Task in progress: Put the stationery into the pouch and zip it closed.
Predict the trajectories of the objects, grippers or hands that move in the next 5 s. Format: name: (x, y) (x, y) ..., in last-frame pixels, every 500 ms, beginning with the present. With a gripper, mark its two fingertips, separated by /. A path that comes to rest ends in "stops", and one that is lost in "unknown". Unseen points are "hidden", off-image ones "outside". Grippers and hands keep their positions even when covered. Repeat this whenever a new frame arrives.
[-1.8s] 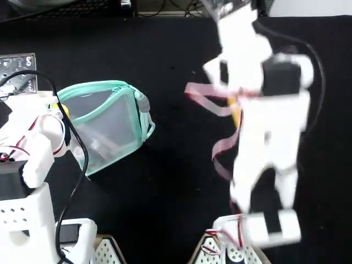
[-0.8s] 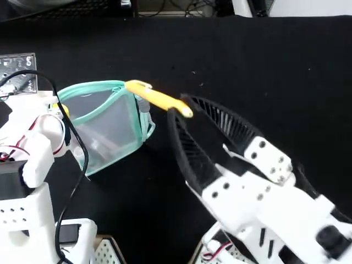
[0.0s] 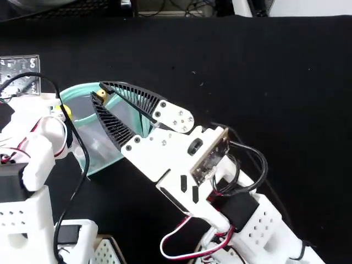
yellow-orange pen: (101, 102) (101, 116) (102, 131) (102, 140) (102, 140) (101, 139) (101, 139) (101, 139) (101, 139) (102, 140) (101, 145)
left gripper: (57, 108)/(62, 106) (57, 108)/(62, 106) (57, 108)/(62, 106) (57, 108)/(62, 106) (57, 108)/(61, 105) (56, 105)/(61, 102) (56, 105)/(61, 102) (56, 105)/(61, 102) (56, 105)/(61, 102) (58, 107)/(63, 104) (59, 117)/(64, 117)
right gripper: (92, 92)/(100, 83) (125, 82)/(133, 75) (158, 72)/(166, 66) (191, 87)/(201, 81) (211, 125)/(224, 115) (178, 104)/(197, 94) (153, 104)/(174, 89) (136, 103)/(159, 83) (146, 97)/(171, 80) (136, 106)/(159, 87) (136, 110)/(157, 90)

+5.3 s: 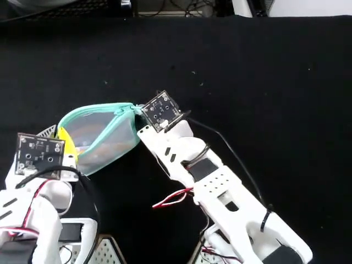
mesh pouch with mint zipper: (100, 136) (102, 137) (102, 134) (102, 131) (94, 129) (95, 129) (96, 129) (98, 121) (106, 110) (104, 116) (103, 121)
yellow-orange pen: (100, 148) (101, 149) (101, 147) (101, 146) (99, 145) (99, 145) (100, 145) (102, 139) (105, 129) (105, 133) (105, 136)
left gripper: (56, 125)/(61, 127) (59, 122)/(64, 124) (57, 116)/(64, 116) (55, 110)/(64, 108) (28, 122)/(52, 111) (18, 129)/(52, 112) (7, 134)/(42, 112) (0, 140)/(30, 113) (46, 123)/(84, 114) (52, 128)/(91, 123) (58, 133)/(98, 131)
right gripper: (136, 114)/(157, 91) (139, 112)/(162, 86) (136, 100)/(150, 83) (133, 89)/(139, 81) (129, 85)/(133, 79) (125, 80)/(129, 74) (124, 78)/(128, 72) (136, 79)/(141, 73) (152, 67)/(157, 61) (138, 83)/(142, 74) (124, 98)/(127, 87)

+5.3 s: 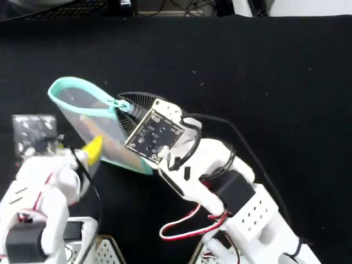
mesh pouch with mint zipper: (102, 125) (102, 129) (102, 132) (101, 132) (100, 132) (100, 128) (109, 127) (96, 129) (95, 139) (96, 134) (97, 130)
left gripper: (62, 136)/(102, 136) (52, 127)/(88, 120) (46, 124)/(80, 114) (57, 142)/(97, 142) (80, 148)/(118, 161) (66, 140)/(106, 143) (59, 144)/(102, 145) (81, 146)/(119, 158) (81, 146)/(117, 162) (77, 140)/(112, 155) (72, 135)/(107, 148)
right gripper: (115, 107)/(118, 95) (111, 118)/(113, 105) (107, 127)/(108, 112) (107, 126)/(108, 111) (107, 127)/(108, 111) (109, 124)/(110, 108) (118, 112)/(120, 98) (108, 124)/(107, 108) (100, 142)/(98, 126) stops

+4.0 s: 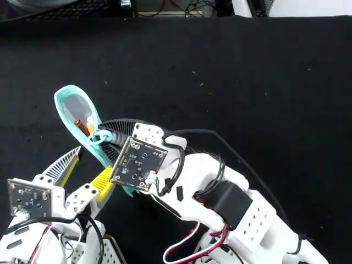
mesh pouch with mint zipper: (95, 139) (96, 134) (97, 130) (97, 127) (89, 128) (84, 129) (89, 129) stops
yellow-orange pen: (103, 143) hidden hidden hidden hidden (91, 136) (96, 136) (96, 136) (96, 136) (96, 136) hidden
left gripper: (81, 146)/(117, 162) (77, 140)/(112, 155) (72, 135)/(107, 148) (69, 130)/(102, 142) (68, 131)/(89, 137) (68, 133)/(79, 133) (72, 134)/(84, 132) stops
right gripper: (100, 142)/(98, 126) (99, 142)/(99, 127) (99, 142)/(99, 128) (99, 142)/(99, 129) (92, 148)/(93, 135) (87, 151)/(88, 139) (85, 147)/(88, 131) (82, 145)/(86, 130) (85, 139)/(88, 121) (84, 137)/(88, 118) (87, 131)/(89, 119)

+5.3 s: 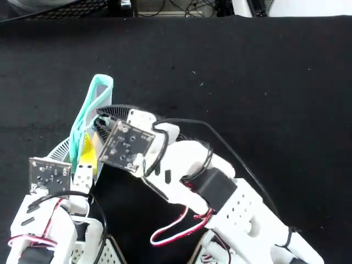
mesh pouch with mint zipper: (91, 130) (93, 127) (95, 124) (93, 126) (98, 127) (96, 128) (88, 129) stops
left gripper: (75, 135)/(86, 132) (79, 133)/(89, 133) (84, 131)/(91, 134) (81, 132)/(89, 134) (82, 133)/(98, 134) (79, 131)/(95, 132) (72, 126)/(84, 127) stops
right gripper: (96, 120)/(97, 110) (106, 104)/(109, 95) (116, 88)/(121, 79) (108, 108)/(112, 99) (102, 138)/(105, 131) (105, 144)/(107, 137) (104, 143)/(108, 135) (99, 141)/(104, 122) (87, 141)/(93, 120) (79, 146)/(86, 123) (75, 154)/(81, 130)

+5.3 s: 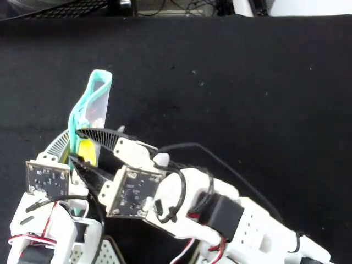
left gripper: (72, 128)/(84, 127) (70, 128)/(83, 127) (72, 128)/(84, 127) (73, 128)/(84, 128) (73, 128)/(84, 128) (73, 128)/(85, 128) (74, 128)/(85, 128) (75, 128)/(87, 128) (76, 127)/(89, 128) stops
right gripper: (70, 156)/(76, 131) (73, 144)/(79, 122) (78, 136)/(85, 116) (82, 131)/(88, 116) (82, 131)/(87, 122) (83, 131)/(89, 119) (84, 131)/(90, 119) (90, 123)/(95, 114) (100, 108)/(105, 100) (102, 102)/(108, 93) (105, 98)/(111, 88)

